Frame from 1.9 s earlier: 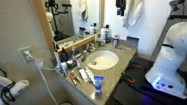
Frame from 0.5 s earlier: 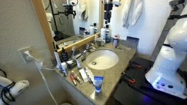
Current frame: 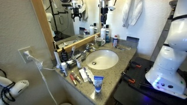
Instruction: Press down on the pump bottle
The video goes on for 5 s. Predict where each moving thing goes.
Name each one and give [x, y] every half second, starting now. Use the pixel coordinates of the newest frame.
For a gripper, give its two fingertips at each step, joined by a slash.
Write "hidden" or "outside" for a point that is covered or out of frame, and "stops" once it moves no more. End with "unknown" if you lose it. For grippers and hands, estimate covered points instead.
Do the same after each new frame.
gripper: [105, 24]/[103, 26] [101, 28]/[100, 29] [99, 30]/[99, 30] [98, 32]/[98, 32] [97, 33]/[97, 33] [96, 34]/[96, 34] stops

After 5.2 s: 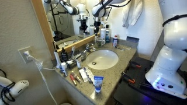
gripper: [96, 36]/[96, 36] [96, 36]/[96, 36] [96, 36]/[96, 36] [96, 36]/[96, 36] [96, 36]/[96, 36] [96, 36]/[96, 36] [96, 35]/[96, 35] [95, 31]/[95, 31] [95, 24]/[95, 24] [97, 20]/[97, 20] [100, 19]/[100, 19]

